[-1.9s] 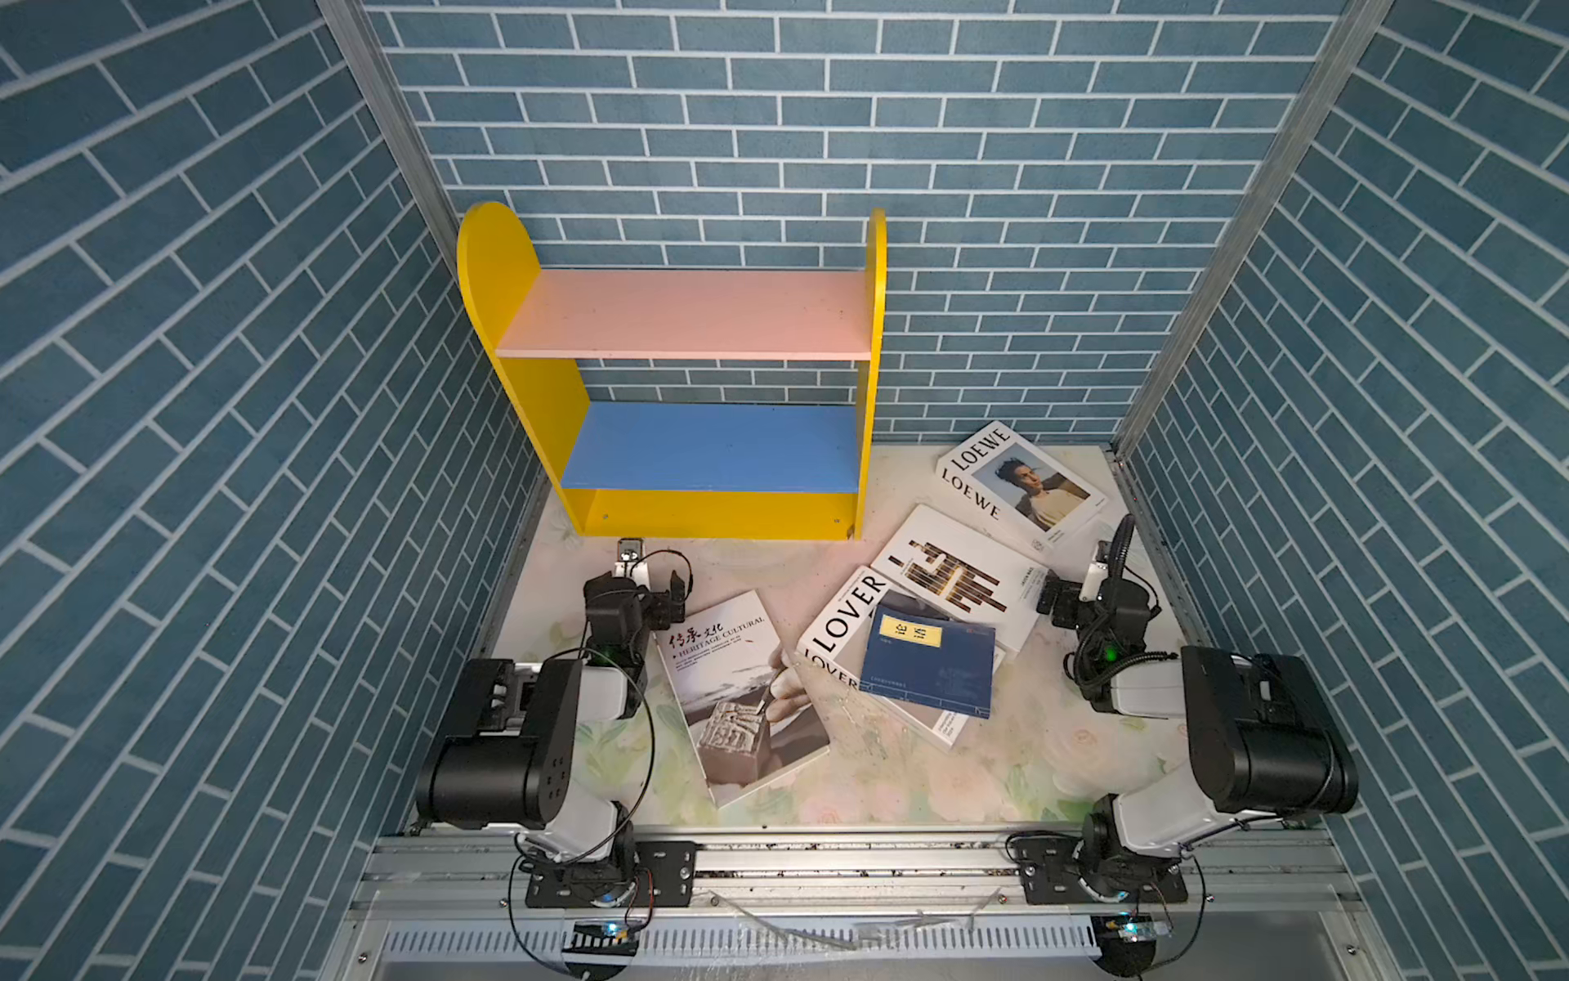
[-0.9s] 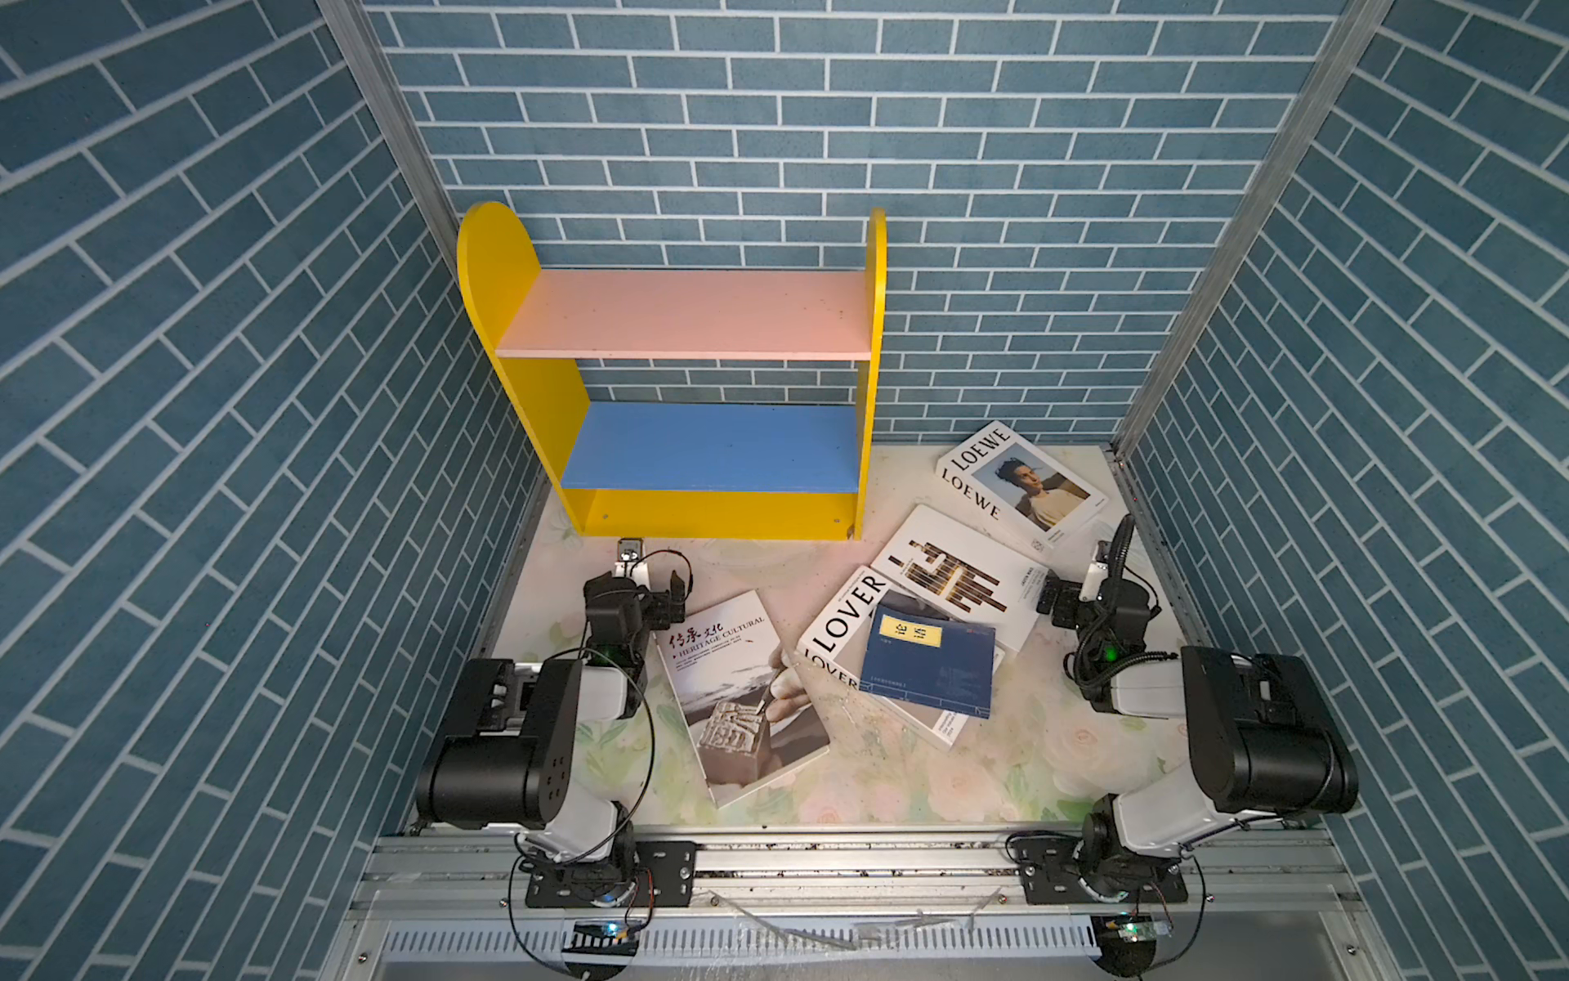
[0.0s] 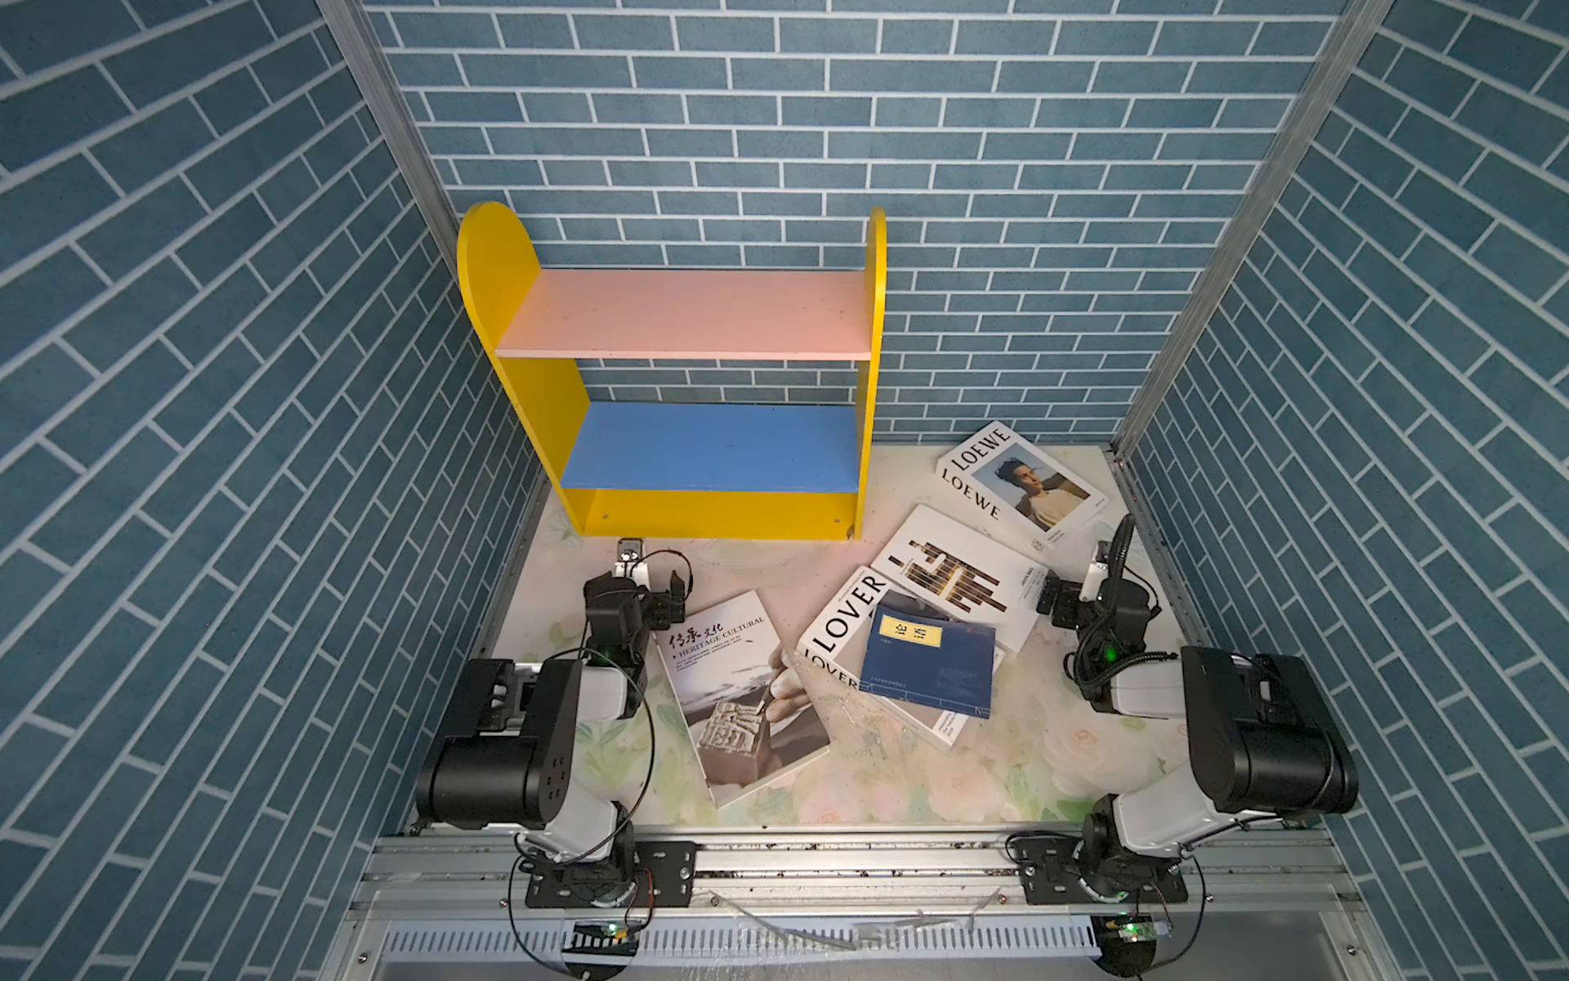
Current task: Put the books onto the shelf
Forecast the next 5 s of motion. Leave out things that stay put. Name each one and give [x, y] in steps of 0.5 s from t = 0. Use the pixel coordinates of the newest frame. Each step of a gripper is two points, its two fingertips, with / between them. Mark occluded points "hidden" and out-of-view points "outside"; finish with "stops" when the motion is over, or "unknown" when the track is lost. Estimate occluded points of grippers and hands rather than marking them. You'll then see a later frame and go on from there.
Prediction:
robot's left gripper: [615, 575]/[675, 576] [615, 575]/[675, 576] [615, 575]/[675, 576] [615, 575]/[675, 576] [604, 515]/[669, 514] [681, 592]/[728, 564] [669, 656]/[714, 617] [661, 764]/[713, 719] [674, 759]/[716, 710] [653, 730]/[705, 688] [665, 734]/[724, 703]
robot's right gripper: [1049, 574]/[1110, 585] [1047, 576]/[1108, 585] [1024, 503]/[1081, 515] [915, 511]/[956, 528] [908, 498]/[948, 519] [850, 525]/[899, 540] [818, 547]/[866, 560] [773, 584]/[823, 589] [801, 652]/[851, 649] [824, 655]/[875, 653] [786, 668]/[836, 661]

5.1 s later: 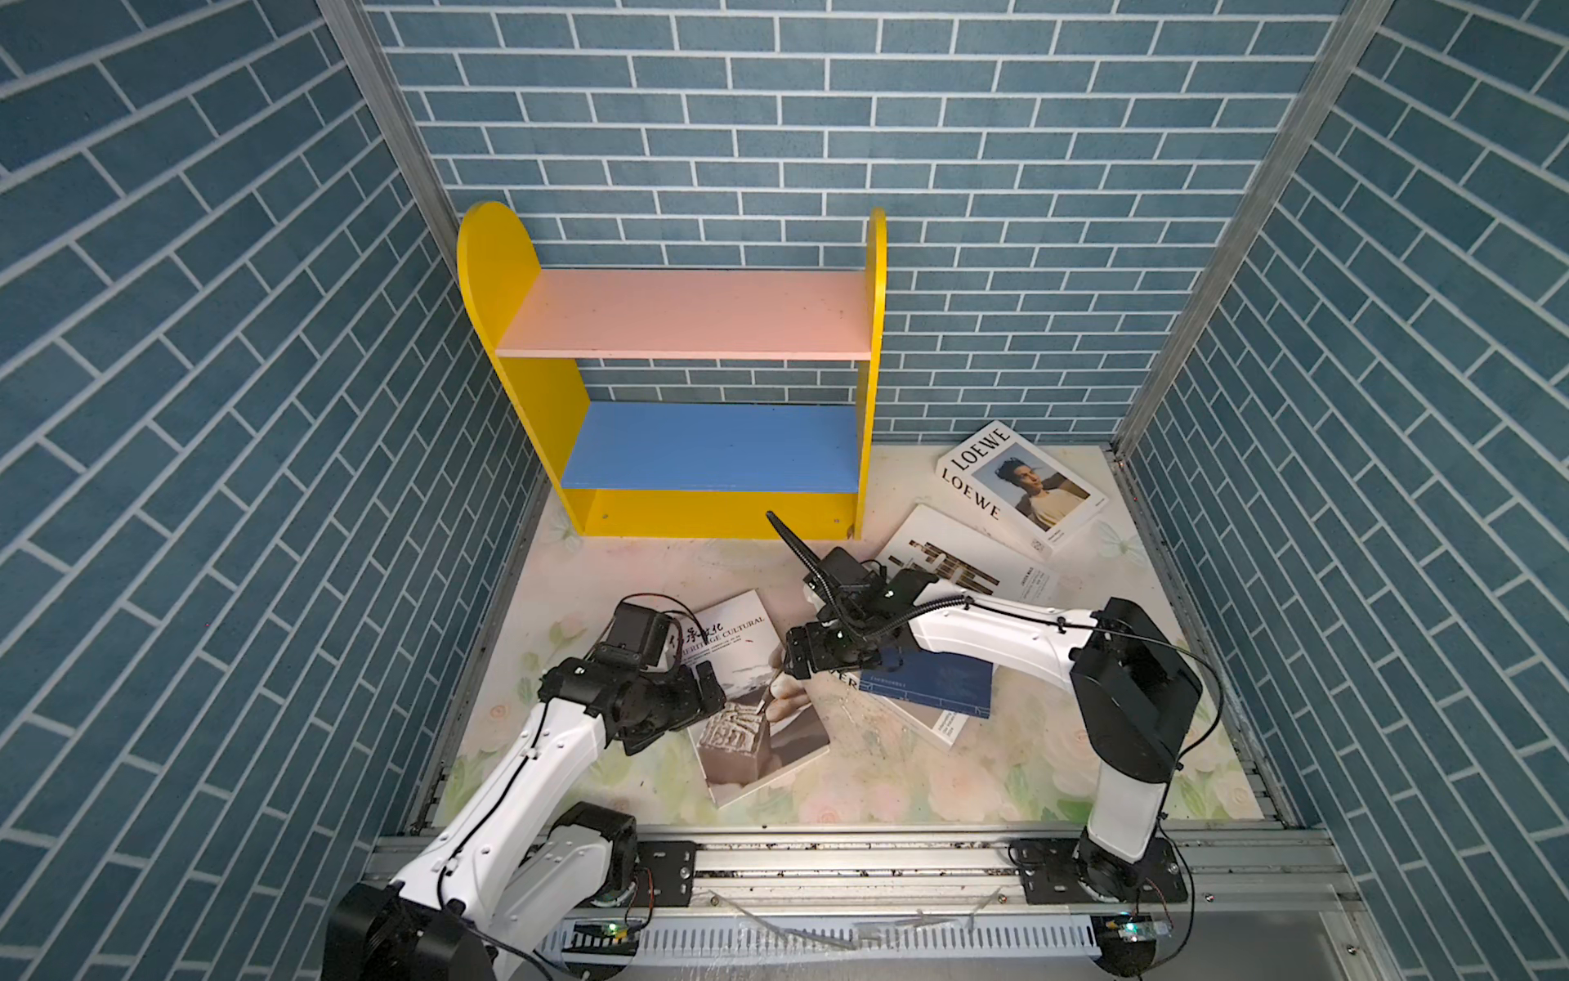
Heritage Cultural book with white spine: [740, 694] [740, 694] [740, 694] [742, 689] [749, 663] [757, 637] [771, 614] [814, 606] [842, 611] stops
robot's left gripper: [666, 729]/[725, 699] [665, 716]/[719, 683] [667, 711]/[719, 676] [671, 734]/[720, 695] [689, 726]/[733, 686] [699, 688]/[737, 647] [711, 624]/[744, 584] [775, 640]/[812, 602] [800, 633]/[834, 596] stops
robot's right gripper: [786, 669]/[836, 662] [785, 668]/[835, 661] [788, 673]/[837, 664] [774, 683]/[820, 670] [761, 694]/[804, 684] [758, 675]/[800, 668] [773, 617]/[817, 614] [808, 570]/[854, 568] [852, 592]/[901, 596] [871, 605]/[919, 606] [867, 608]/[910, 608]

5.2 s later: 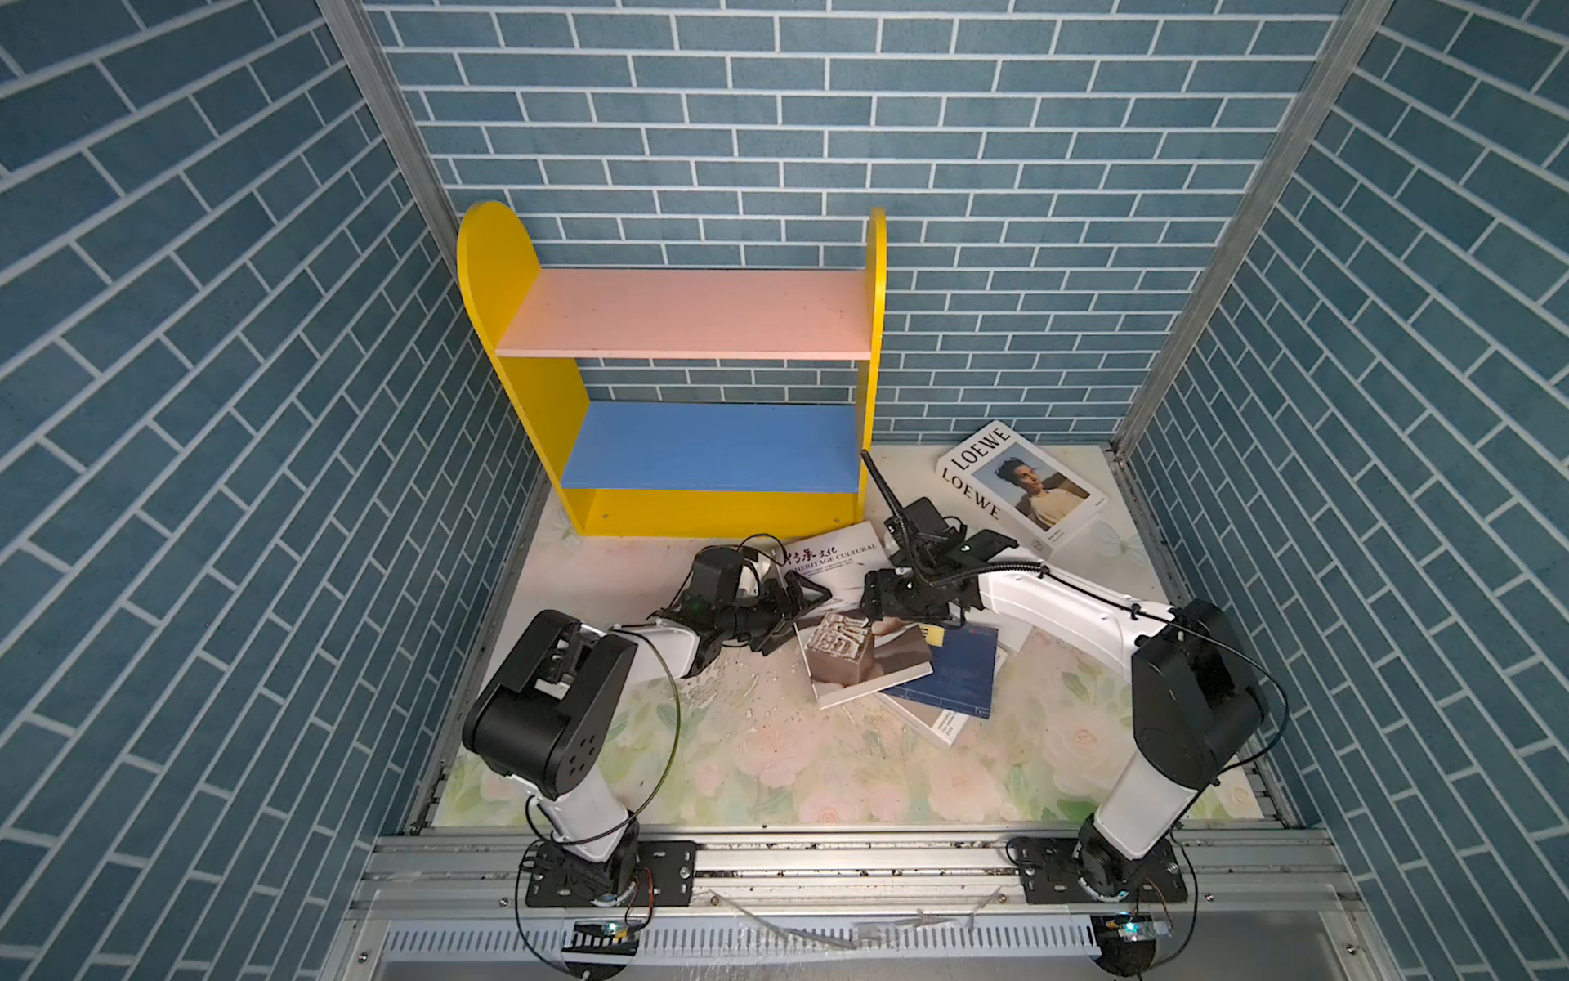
Heritage Cultural book with white spine: [853, 613] [846, 601] [816, 576] [794, 571] [733, 525] [652, 468] [647, 445] [640, 433] [638, 455] [647, 463] [657, 459]
robot's left gripper: [802, 626]/[830, 595] [797, 604]/[819, 580] [795, 598]/[814, 581] [782, 599]/[798, 589] [730, 560]/[750, 551] [673, 496]/[680, 477] [667, 469]/[669, 449] [664, 457]/[670, 436] [652, 486]/[673, 474] [653, 493]/[676, 485] [661, 489]/[687, 484]
robot's right gripper: [862, 609]/[904, 609] [854, 603]/[894, 606] [827, 573]/[862, 581] [813, 565]/[846, 575] [811, 533]/[845, 545] [790, 494]/[822, 513] [790, 454]/[820, 475] [783, 452]/[815, 470] [780, 463]/[815, 481] stops

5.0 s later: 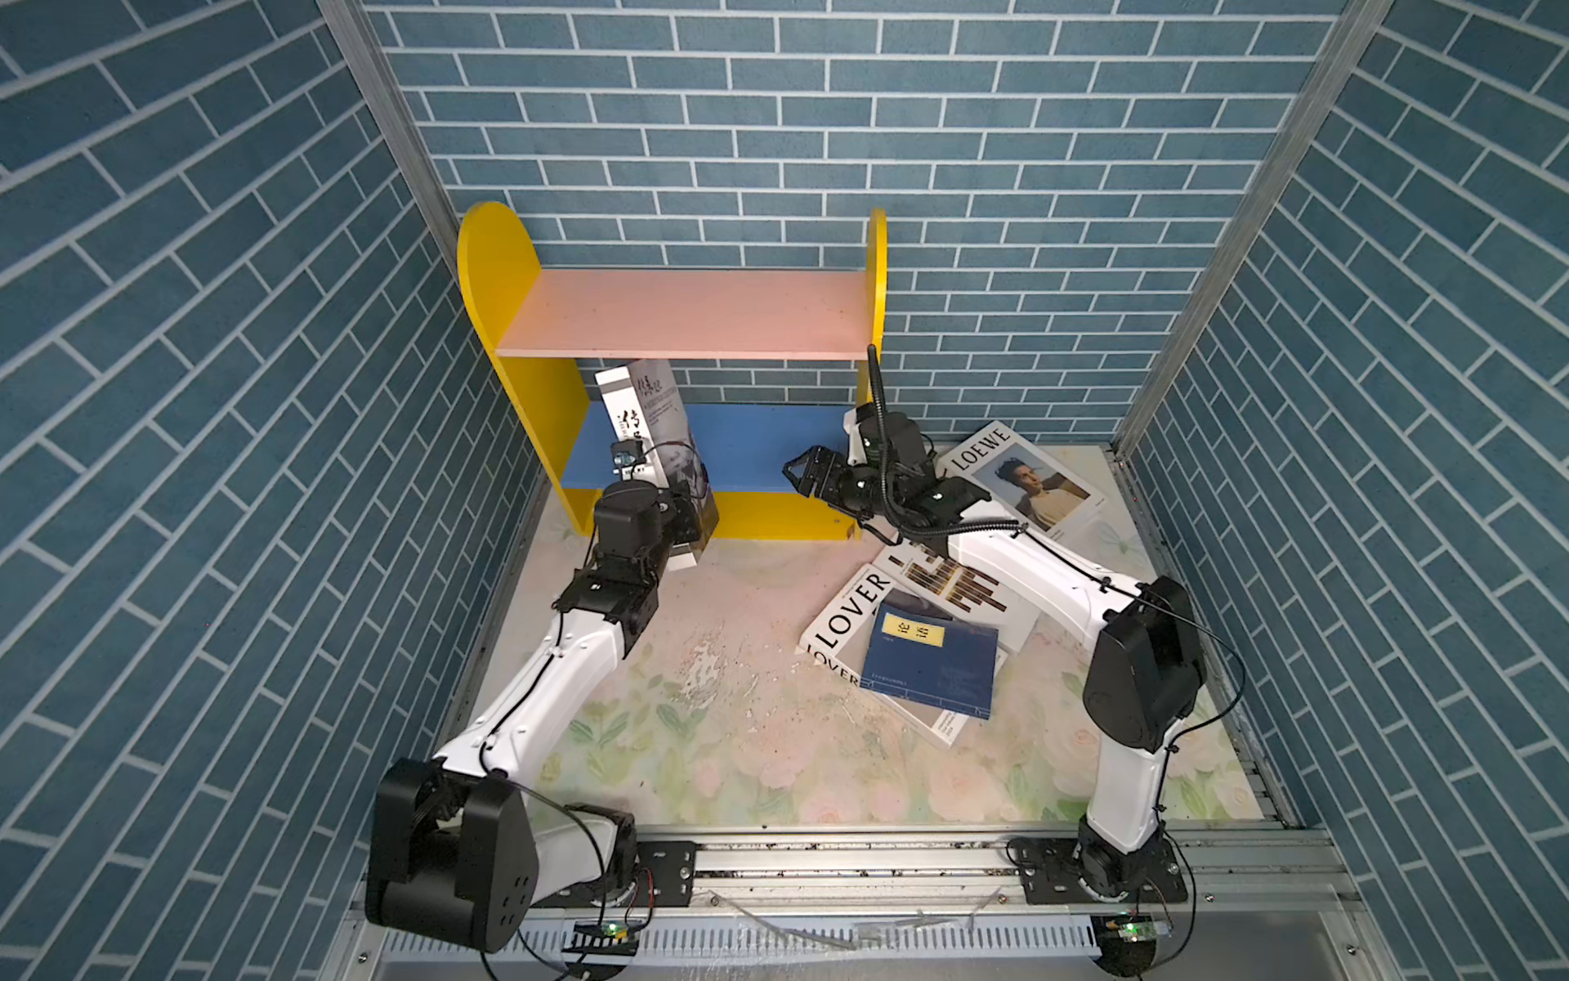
Heritage Cultural book with white spine: [657, 459] [638, 468] [619, 388] [637, 290] [616, 246] [693, 249] [755, 259] [757, 289] [751, 308] stops
robot's left gripper: [661, 489]/[687, 484] [657, 518]/[686, 513] [628, 452]/[661, 447] [678, 356]/[707, 348] [658, 291]/[673, 269] [725, 277]/[734, 253] [790, 286]/[802, 263] [799, 305]/[831, 252] [794, 329]/[821, 270] [803, 329]/[829, 268] [821, 341]/[841, 279]
robot's right gripper: [785, 469]/[822, 486] [774, 458]/[809, 475] [775, 451]/[810, 466] [790, 421]/[827, 433] [798, 392]/[837, 399] [840, 312]/[896, 314] [878, 262]/[940, 276] [865, 278]/[924, 293] [869, 282]/[927, 296] [862, 299]/[917, 312] [872, 292]/[929, 305]

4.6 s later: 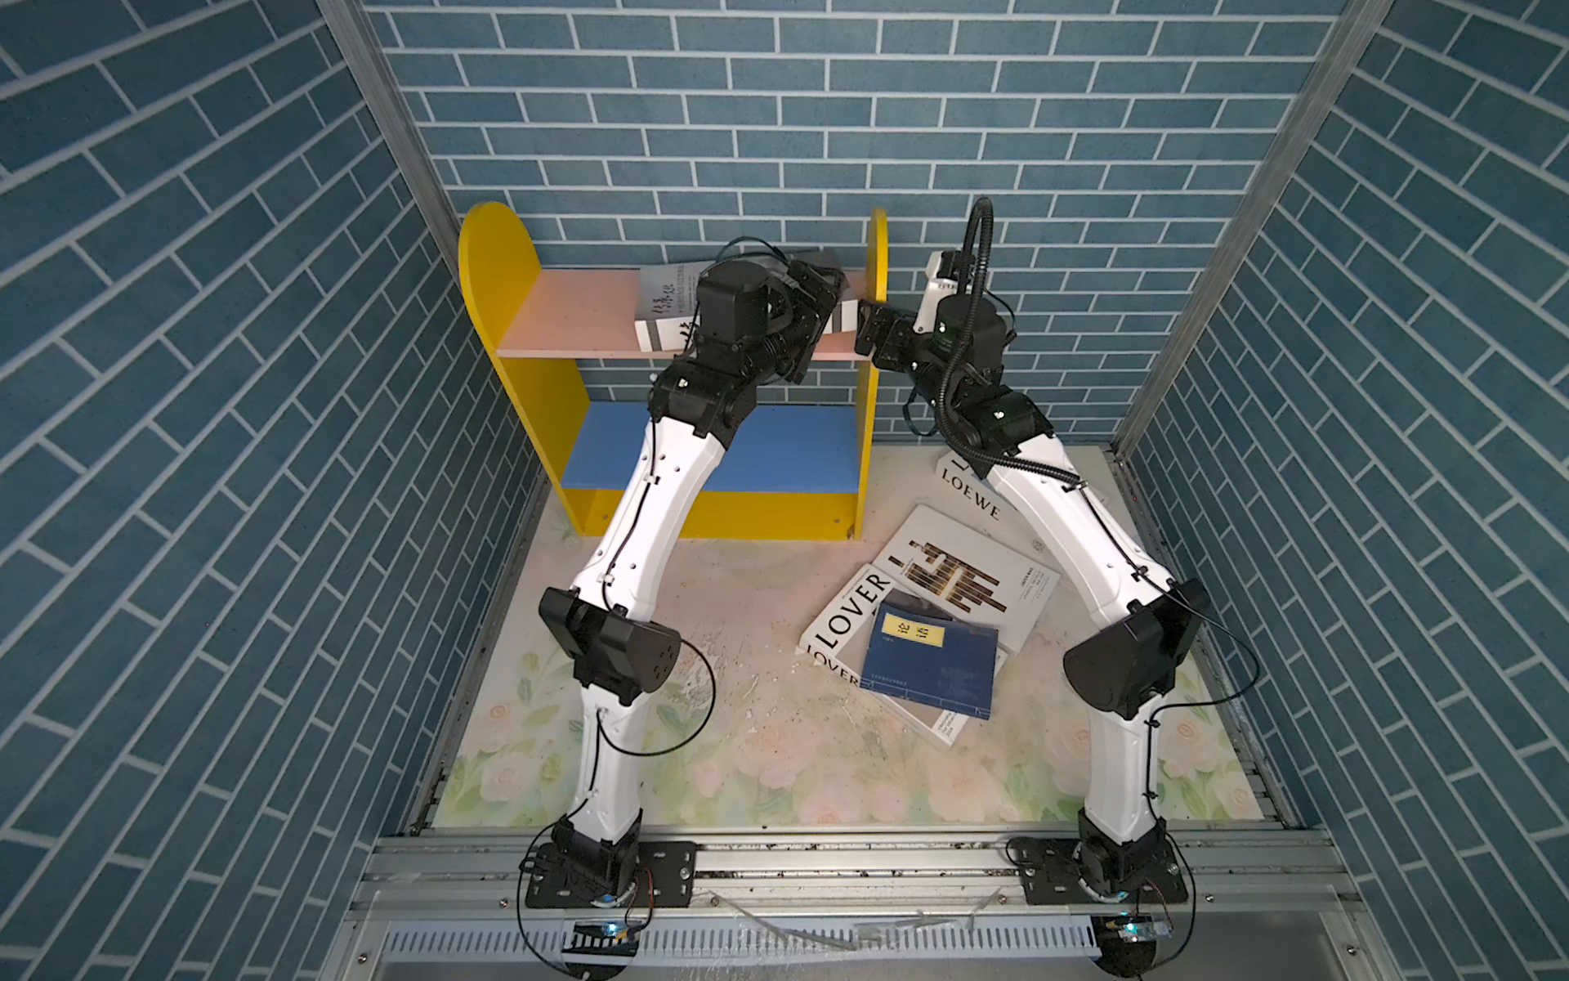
robot's left gripper: [813, 335]/[839, 275] [821, 344]/[842, 281] [832, 353]/[855, 293] [667, 360]/[712, 317] [620, 348]/[668, 309] [594, 331]/[634, 294] [603, 338]/[641, 300] [642, 308]/[678, 273] [673, 269]/[702, 246] stops
robot's right gripper: [862, 302]/[918, 315] [874, 288]/[930, 300] [869, 273]/[926, 284] [857, 320]/[916, 315] [873, 357]/[934, 352] [856, 364]/[918, 360] [864, 313]/[930, 307] [826, 318]/[884, 314] stops

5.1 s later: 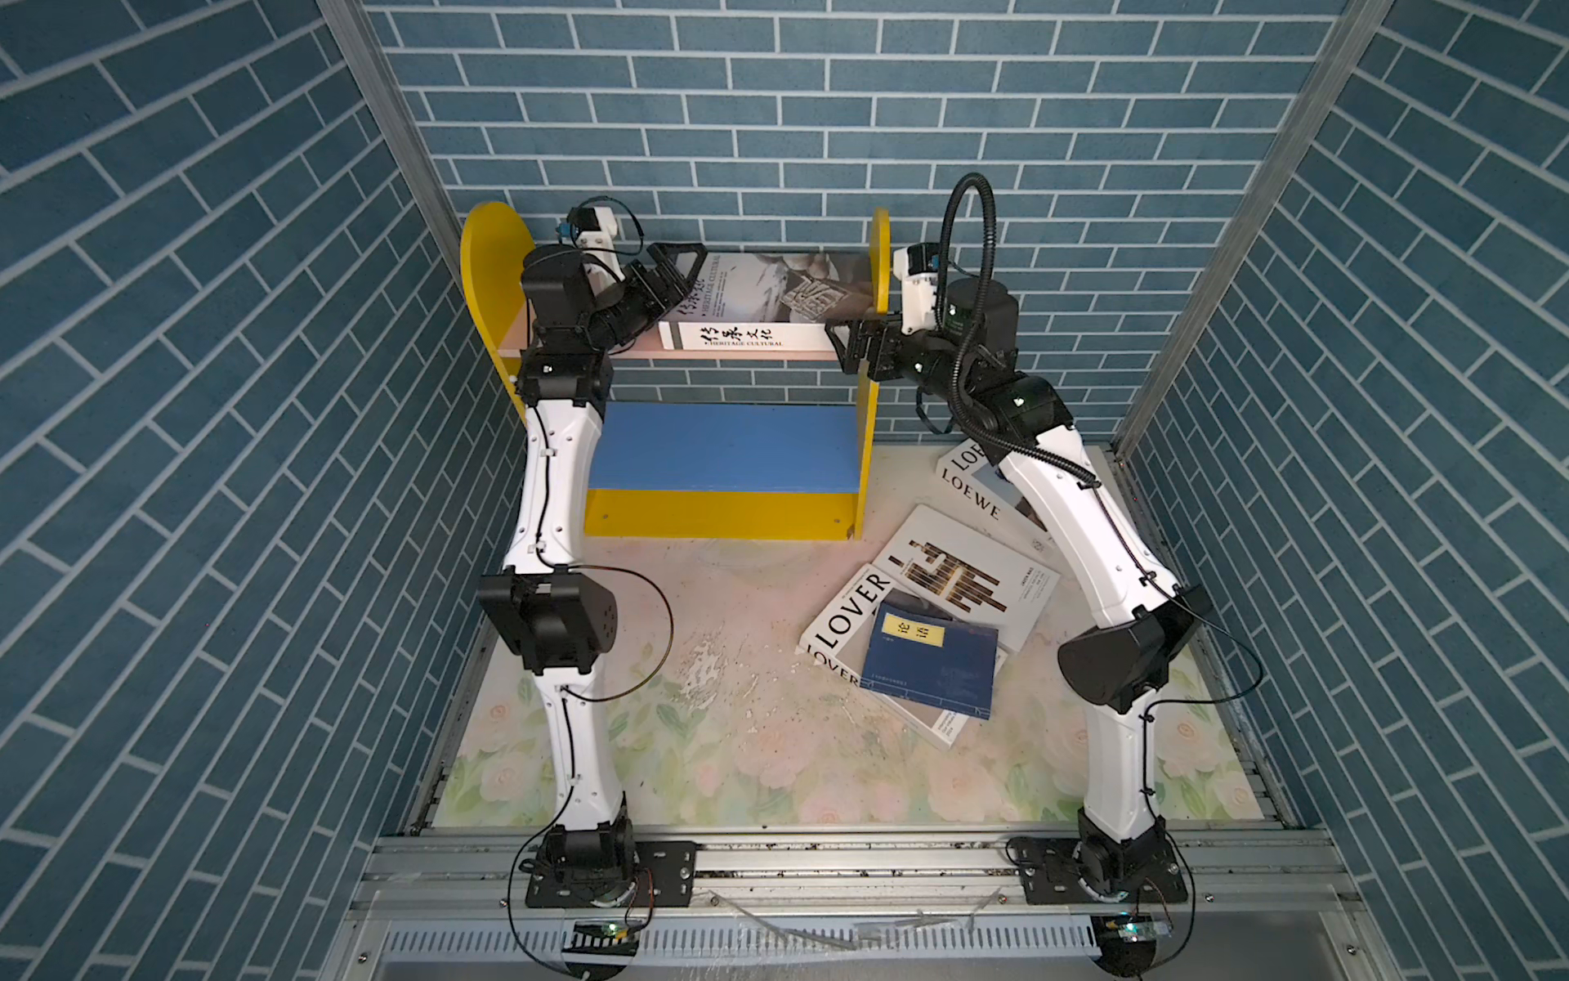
robot's left gripper: [677, 280]/[706, 251] [673, 288]/[710, 261] [664, 290]/[707, 265] [652, 306]/[700, 287] [641, 338]/[696, 330] [630, 350]/[687, 342] [624, 391]/[681, 390] [635, 369]/[674, 366] [651, 336]/[687, 335] [668, 332]/[701, 332] [665, 333]/[712, 332]

